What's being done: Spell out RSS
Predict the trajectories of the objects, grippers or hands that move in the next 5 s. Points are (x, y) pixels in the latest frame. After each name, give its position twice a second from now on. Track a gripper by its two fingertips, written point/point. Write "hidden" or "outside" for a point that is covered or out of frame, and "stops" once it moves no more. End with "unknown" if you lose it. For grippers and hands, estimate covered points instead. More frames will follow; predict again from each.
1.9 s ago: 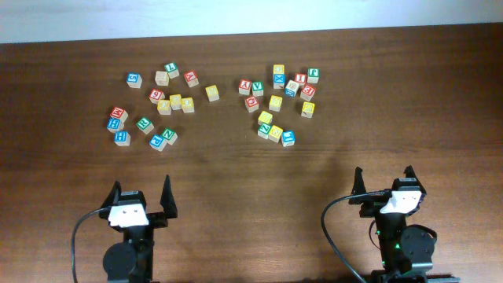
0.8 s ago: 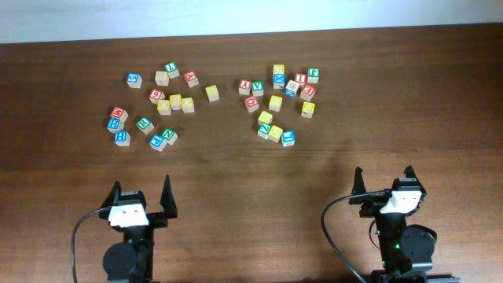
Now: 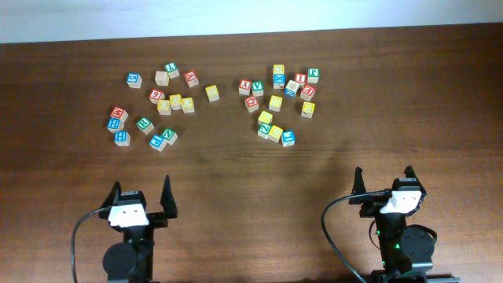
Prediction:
robot's left gripper: (121, 183)/(163, 178) (166, 171)/(205, 194) (162, 170)/(204, 199) (156, 164)/(200, 195) (167, 142)/(205, 169) (142, 147)/(185, 154) (127, 149)/(171, 144) (123, 141)/(167, 133) (128, 141)/(170, 132) (133, 128)/(167, 121) (138, 113)/(168, 109)

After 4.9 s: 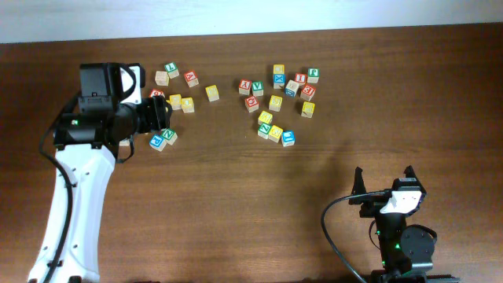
robot's left gripper: (138, 114)/(167, 109) (144, 107)/(175, 103) (161, 103)/(191, 101) (167, 106)/(198, 106) (167, 108)/(195, 107) (163, 113)/(193, 109) (129, 122)/(159, 110) (109, 133)/(140, 112) (106, 139)/(135, 118) (107, 122)/(138, 106) (155, 96)/(188, 92)

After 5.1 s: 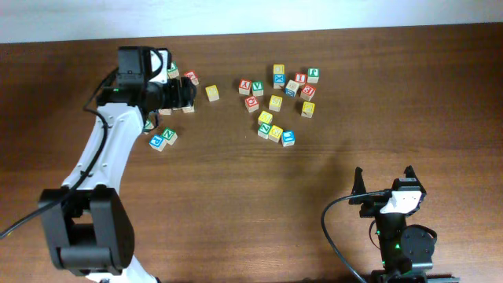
robot's left gripper: (158, 93)/(192, 90) (162, 102)/(194, 99) (136, 107)/(171, 104) (127, 125)/(157, 109) (135, 132)/(155, 118) (134, 131)/(151, 117) (140, 134)/(151, 125) (141, 132)/(149, 125) (126, 109)/(135, 101) (128, 122)/(144, 109) (136, 128)/(151, 116)

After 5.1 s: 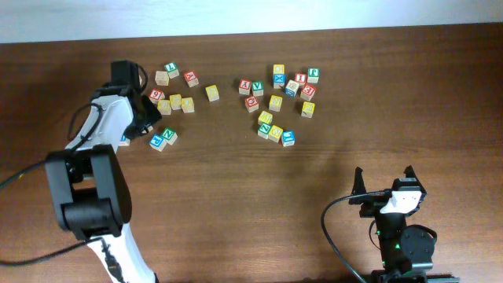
green R letter block: (144, 126) (142, 127) (141, 127) hidden hidden (226, 141) (222, 141) (214, 136) (218, 141) stops
robot's left gripper: (137, 131)/(152, 120) (134, 134)/(146, 125) (137, 131)/(145, 125) (135, 113)/(142, 108) (169, 109)/(176, 105) (224, 137)/(232, 136) (216, 140)/(224, 140) (209, 135)/(217, 134) (213, 141)/(222, 141) (210, 141)/(226, 141) (210, 138)/(227, 137)

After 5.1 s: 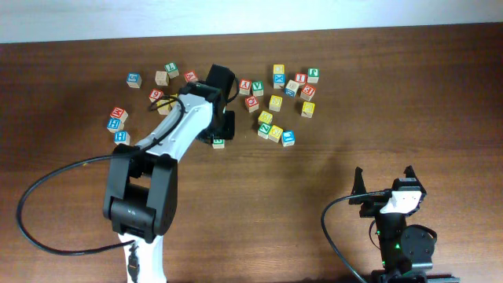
yellow letter block: (275, 134) (275, 134) (275, 134) (275, 134) (276, 134) (279, 132) (287, 127) hidden hidden hidden hidden
blue letter block: (288, 138) (288, 138) (288, 138) (288, 138) (288, 138) (289, 138) (289, 138) (289, 138) hidden hidden (296, 124)
robot's left gripper: (210, 135)/(227, 134) (211, 113)/(219, 112) (254, 138)/(256, 138) (255, 140)/(257, 139) (263, 140)/(265, 140) (269, 137)/(271, 137) (276, 136)/(279, 136) (285, 148)/(287, 148) (296, 134)/(298, 134) (294, 124)/(297, 124) (276, 135)/(278, 135)

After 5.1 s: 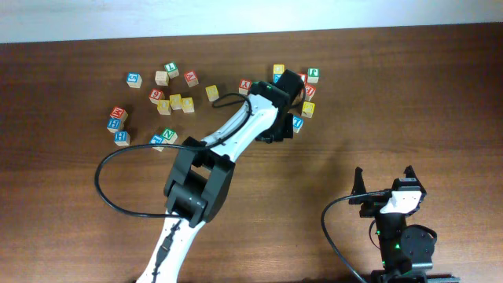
robot's left gripper: (275, 137)/(277, 137) (259, 121)/(261, 121) (255, 112)/(262, 111) (184, 83)/(222, 68) (72, 128)/(104, 97) (50, 139)/(82, 106) stops
robot's right gripper: (359, 169)/(400, 168) (359, 169)/(400, 168) (359, 169)/(400, 168) (359, 169)/(400, 168) (363, 168)/(406, 169) (333, 178)/(366, 168) (343, 193)/(356, 166) (360, 116)/(402, 103) (311, 80)/(331, 80) (278, 70)/(312, 81) (269, 65)/(291, 77)

